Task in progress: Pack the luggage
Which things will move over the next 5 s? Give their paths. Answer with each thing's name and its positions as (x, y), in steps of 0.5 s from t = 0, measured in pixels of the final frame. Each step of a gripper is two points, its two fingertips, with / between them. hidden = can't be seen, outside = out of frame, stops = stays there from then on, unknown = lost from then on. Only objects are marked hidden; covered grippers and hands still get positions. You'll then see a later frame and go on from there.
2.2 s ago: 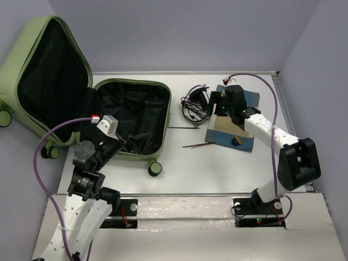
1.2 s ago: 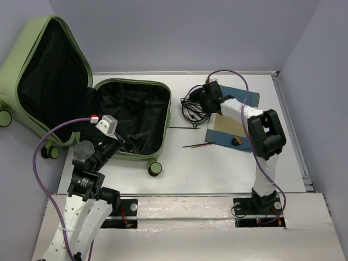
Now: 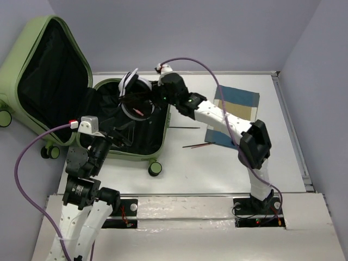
black and white headphones with cable: (137, 97) (134, 128) stops
thin black makeup brush: (184, 128) (184, 128) (184, 128) (184, 128) (186, 125) (191, 121) (174, 106) hidden hidden hidden hidden
robot's left gripper: (115, 117)/(134, 120) (114, 117)/(133, 120) (115, 117)/(134, 120) (116, 118)/(135, 120) (116, 118)/(135, 120) (116, 118)/(135, 120) (116, 117)/(135, 120) (123, 117)/(140, 120) (170, 129)/(176, 132) (191, 137)/(199, 142) (194, 139)/(200, 144)
robot's right gripper: (151, 96)/(155, 94) (162, 99)/(166, 96) (188, 122)/(192, 118) (186, 129)/(191, 124) (190, 127)/(190, 126) (192, 125)/(192, 125) (189, 108)/(189, 108) (150, 108)/(159, 106) (214, 112)/(217, 113) (228, 127)/(232, 128) (226, 129)/(229, 130)

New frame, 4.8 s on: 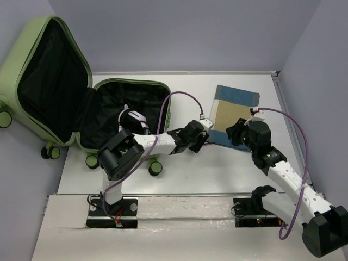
thin black makeup brush: (198, 145) (198, 145) (198, 144) (199, 143) (195, 144) (192, 125) (137, 109) hidden hidden hidden hidden
thin pink makeup brush: (201, 146) (201, 146) (201, 146) (201, 146) (201, 146) (201, 146) (201, 146) (201, 146) (200, 145) (196, 134) (163, 118)
robot's left gripper: (194, 140)/(200, 145) (195, 140)/(200, 145) (197, 142)/(199, 144) (198, 141)/(200, 143) (196, 143)/(196, 143) (196, 125)/(196, 125) (128, 115)/(140, 109) (126, 115)/(140, 110) (137, 118)/(150, 117) (130, 109)/(147, 113) (113, 112)/(133, 115)
robot's right gripper: (227, 128)/(231, 129) (224, 128)/(228, 129) (223, 129)/(227, 129) (223, 130)/(226, 130) (223, 129)/(227, 130) (219, 131)/(227, 132) (202, 143)/(212, 143) (198, 143)/(207, 143) (200, 144)/(202, 144) (202, 142)/(202, 142) (151, 96)/(159, 95)

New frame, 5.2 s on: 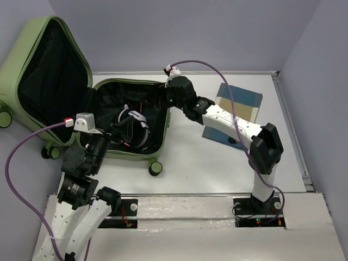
thin pink makeup brush: (141, 110) (159, 111) (158, 114) stops
robot's left gripper: (113, 112)/(132, 115) (115, 113)/(134, 116) (116, 113)/(135, 117) (116, 113)/(135, 117) (115, 114)/(134, 118) (115, 114)/(134, 118) (115, 114)/(134, 118) (112, 113)/(131, 114) (148, 118)/(161, 122) (194, 127)/(209, 130) (202, 126)/(215, 130)
robot's right gripper: (150, 98)/(161, 96) (225, 120)/(235, 122) (229, 131)/(244, 135) (227, 136)/(240, 139) (229, 137)/(239, 139) (230, 138)/(237, 140) (214, 128)/(220, 128) (139, 117)/(152, 114) (235, 108)/(247, 115) (255, 106)/(264, 116) (255, 104)/(260, 111)

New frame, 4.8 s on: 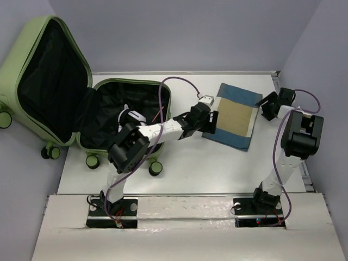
blue and tan cloth: (233, 117) (231, 116) (229, 116) (221, 122) (214, 120) (210, 118) (168, 100) (131, 118) (125, 120) stops
robot's left gripper: (202, 123)/(216, 127) (201, 127)/(212, 131) (207, 129)/(209, 130) (200, 133)/(200, 133) (196, 115)/(196, 115) (193, 108)/(193, 108) (146, 81)/(146, 81) (96, 115)/(96, 115) (79, 127)/(93, 115) (72, 116)/(91, 102) (37, 149)/(50, 130)
robot's right gripper: (256, 105)/(262, 113) (253, 103)/(256, 108) (250, 105)/(250, 106) (243, 109)/(243, 109) (235, 109)/(235, 109) (230, 105)/(230, 105) (201, 92)/(201, 92) (176, 112)/(183, 118) (181, 109)/(190, 112) (187, 109)/(197, 110) (188, 118)/(197, 119)

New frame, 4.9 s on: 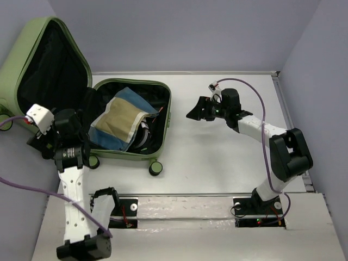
green suitcase: (85, 97) (85, 97) (96, 98) (111, 101) (120, 105) (129, 110) (133, 112) (131, 112) (141, 115) (160, 120) (167, 120)
robot's left gripper: (42, 144)/(57, 125) (39, 132)/(43, 126) (60, 123)/(61, 123) (103, 124)/(104, 123) (144, 133)/(160, 135) (110, 93)/(122, 88) (86, 81)/(86, 81) (83, 81)/(83, 81) (97, 90)/(97, 90) (117, 112)/(117, 112) (129, 134)/(129, 134)
robot's right gripper: (187, 115)/(196, 115) (189, 119)/(197, 120) (183, 120)/(191, 122) (167, 121)/(173, 124) (168, 119)/(173, 122) (173, 117)/(179, 118) (186, 119)/(186, 119) (189, 119)/(189, 119) (201, 115)/(201, 115) (207, 114)/(207, 114) (190, 83)/(194, 84)

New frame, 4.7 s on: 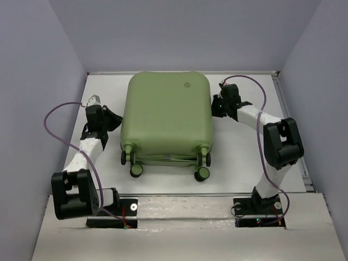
green suitcase: (167, 122) (166, 119) (164, 116) (164, 116) (164, 116) (158, 116) (169, 118) (182, 119) stops
robot's left gripper: (122, 118)/(122, 118) (124, 128)/(124, 128) (115, 79)/(118, 77) (103, 68)/(111, 61) (120, 86)/(127, 80) (113, 105)/(120, 98) (118, 133)/(126, 127) (137, 147)/(146, 142) (141, 141)/(143, 140) (145, 140)/(145, 140) (148, 142)/(148, 142)
robot's right gripper: (206, 113)/(206, 113) (191, 77)/(200, 78) (214, 97)/(214, 97) (215, 136)/(215, 136) (207, 132)/(207, 132) (202, 121)/(202, 121) (203, 94)/(205, 94) (189, 73)/(199, 73) (192, 140)/(192, 140) (217, 146)/(217, 146) (229, 136)/(229, 136)

